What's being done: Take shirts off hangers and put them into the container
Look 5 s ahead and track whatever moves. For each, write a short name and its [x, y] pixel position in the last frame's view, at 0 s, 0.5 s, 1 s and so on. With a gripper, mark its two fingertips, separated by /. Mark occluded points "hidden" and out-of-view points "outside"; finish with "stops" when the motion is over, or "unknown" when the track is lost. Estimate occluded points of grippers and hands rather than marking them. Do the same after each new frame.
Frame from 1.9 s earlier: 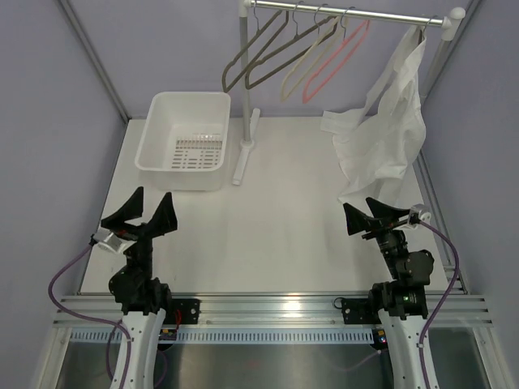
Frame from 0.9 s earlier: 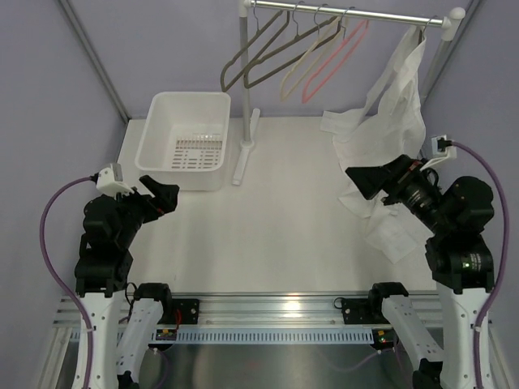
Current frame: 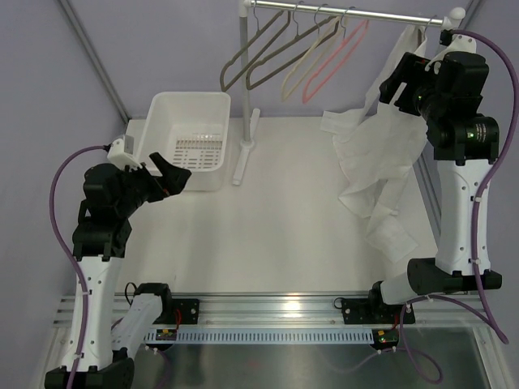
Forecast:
white shirt: [383, 146] [382, 146] [383, 146] [381, 146] [374, 146] [368, 141] [367, 149] [356, 178] [319, 213] [301, 226] [297, 226]
dark olive hanger: [412, 81] [412, 81] [412, 81] [410, 81] [394, 79] [387, 73] [389, 92] [371, 142] [301, 199] [279, 207] [280, 205]
robot's left gripper: [165, 178]/[190, 171] [174, 177]/[197, 172] [176, 176]/[198, 172] [176, 176]/[199, 173] [187, 175]/[205, 172] [194, 175]/[210, 171] [197, 166]/[211, 169] [219, 165]/[226, 178] [247, 203]/[250, 212] [272, 205]/[282, 218] [261, 199]/[271, 198]
robot's right gripper: [384, 86]/[412, 94] [400, 73]/[430, 81] [400, 76]/[427, 83] [407, 88]/[410, 89] [389, 84]/[391, 84] [392, 87]/[394, 87] [395, 95]/[397, 95] [383, 159]/[384, 160] [315, 219]/[316, 220] [299, 220]/[299, 220] [305, 220]/[306, 220]

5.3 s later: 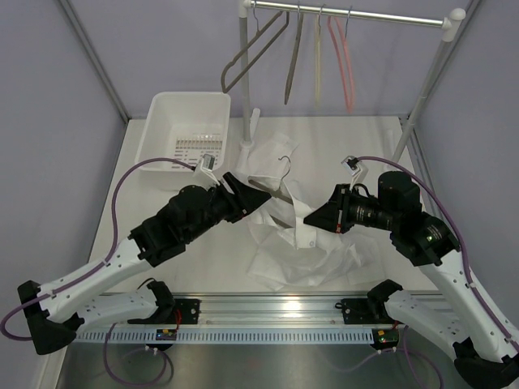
white shirt: [297, 225] [297, 225] [298, 225] [294, 226] [286, 226] [275, 224] [270, 221] [266, 211] [259, 206] [251, 203] [244, 203]
dark olive hanger: [282, 204] [284, 204] [285, 205] [282, 205] [274, 200] [267, 194] [263, 187] [251, 170] [243, 163] [241, 163] [235, 170]
robot's left gripper: [260, 200]/[269, 195] [265, 195]/[272, 189] [269, 192]/[274, 187] [275, 181]/[275, 180] [271, 183]/[271, 183] [266, 174]/[266, 173] [262, 166]/[262, 166] [256, 147]/[257, 147] [239, 139]/[240, 139] [243, 145]/[243, 145] [234, 147]/[234, 147]
robot's right gripper: [306, 219]/[307, 219] [307, 220]/[308, 219] [309, 221]/[310, 220] [309, 227]/[310, 226] [311, 232]/[318, 226] [311, 239]/[318, 234] [304, 236]/[304, 236] [316, 221]/[316, 221] [316, 223]/[316, 223] [252, 257]/[252, 257] [270, 242]/[270, 242]

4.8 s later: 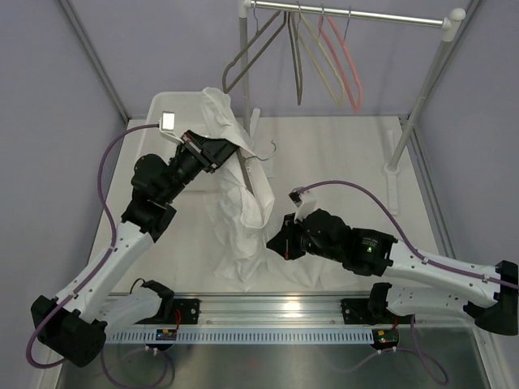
white shirt: [247, 203] [240, 204] [237, 212] [233, 204] [244, 221] [252, 234] [256, 237] [257, 238] [265, 244] [274, 251] [274, 262]
dark olive hanger: [241, 164] [227, 177] [230, 174] [232, 166] [237, 185] [244, 201] [247, 204] [249, 205] [267, 212] [284, 218] [287, 241]
robot's left gripper: [239, 139]/[240, 139] [224, 156]/[224, 155] [228, 151]/[229, 151] [226, 140]/[226, 141] [229, 169]/[229, 169] [247, 181]/[247, 181] [249, 185]/[250, 185] [249, 186]/[250, 186] [261, 202]/[263, 205] [215, 193]/[230, 198] [216, 183]/[242, 192]
robot's right gripper: [269, 245]/[269, 245] [265, 249]/[265, 249] [285, 253]/[285, 253] [272, 261]/[274, 259] [289, 235]/[304, 223] [247, 229]/[258, 217] [256, 220]/[266, 210] [254, 220]/[257, 217] [272, 208]/[272, 208] [297, 225]/[297, 225] [299, 256]/[299, 256]

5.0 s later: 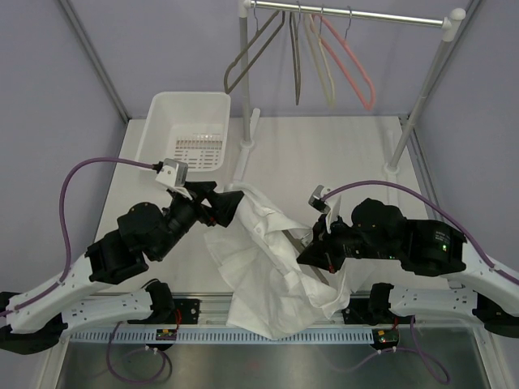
white shirt: [274, 263] [274, 265] [274, 261] [274, 259] [274, 258] [280, 269] [280, 267] [280, 266] [280, 266] [277, 264] [258, 253]
dark olive hanger: [287, 243] [284, 240] [289, 232] [285, 229] [282, 226] [278, 235] [272, 226] [266, 219] [265, 220] [248, 219] [226, 211]
robot's left gripper: [217, 183]/[242, 192] [228, 195]/[229, 196] [237, 182]/[239, 183] [235, 165]/[238, 166] [210, 179]/[226, 182] [204, 178]/[209, 183] [267, 210]/[270, 214] [263, 208]/[271, 216] [272, 207]/[275, 210] [259, 205]/[259, 205] [234, 192]/[234, 192]
robot's right gripper: [299, 256]/[299, 256] [301, 255]/[301, 255] [305, 250]/[305, 250] [297, 241]/[297, 241] [298, 238]/[298, 238] [299, 251]/[299, 251] [270, 232]/[270, 232] [272, 229]/[272, 229] [272, 232]/[272, 232] [278, 235]/[292, 226] [299, 254]/[313, 242]

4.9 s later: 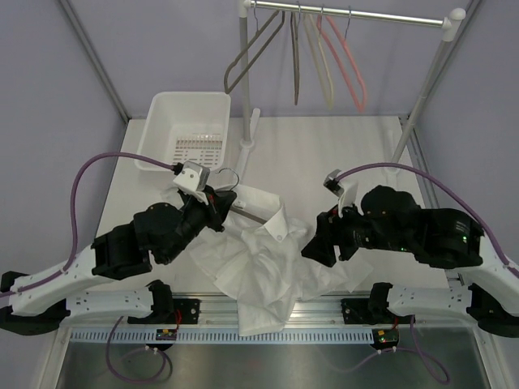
white shirt: [258, 253] [257, 253] [256, 253] [257, 253] [261, 250] [260, 245] [247, 245] [248, 249] stops
dark olive hanger: [225, 211] [226, 209] [227, 208] [231, 205] [238, 188] [233, 179] [247, 183] [245, 200] [247, 203] [248, 205] [251, 207]
robot's left gripper: [235, 193]/[235, 193] [235, 192]/[235, 192] [237, 190]/[237, 190] [242, 189]/[242, 189] [246, 166]/[246, 166] [240, 156]/[240, 156] [255, 162]/[255, 162] [254, 181]/[254, 181] [254, 188]/[254, 188] [258, 189]/[258, 189] [260, 187]/[260, 187]
robot's right gripper: [302, 251]/[316, 239] [294, 252]/[300, 247] [297, 255]/[301, 252] [305, 256]/[305, 256] [330, 242]/[330, 242] [331, 233]/[331, 233] [304, 242]/[304, 242] [320, 236]/[334, 236] [313, 214]/[326, 208] [292, 226]/[301, 219] [289, 233]/[298, 225]

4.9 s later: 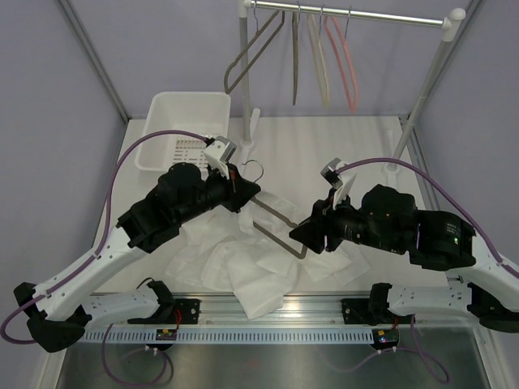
white shirt: [250, 250] [250, 250] [251, 249] [261, 245] [269, 245] [248, 221] [233, 227] [218, 233] [217, 235] [220, 235] [222, 235]
dark olive hanger: [250, 207] [260, 211] [272, 215] [302, 219] [313, 224] [326, 204] [363, 165] [401, 125] [405, 108] [396, 100] [401, 111]
robot's left gripper: [260, 187]/[260, 187] [257, 185]/[261, 188] [216, 184]/[237, 193] [203, 206]/[231, 215] [216, 201]/[240, 209] [173, 155]/[173, 155] [134, 151]/[134, 151] [148, 160]/[148, 160] [158, 165]/[158, 165] [163, 172]/[163, 172] [170, 173]/[170, 173]
robot's right gripper: [291, 232]/[300, 224] [291, 231]/[291, 231] [320, 237]/[320, 237] [352, 242]/[352, 242] [369, 247]/[369, 247] [383, 233]/[383, 233] [403, 196]/[403, 196] [431, 168]/[431, 168] [412, 151]/[412, 151] [403, 144]/[403, 144] [438, 149]/[438, 149]

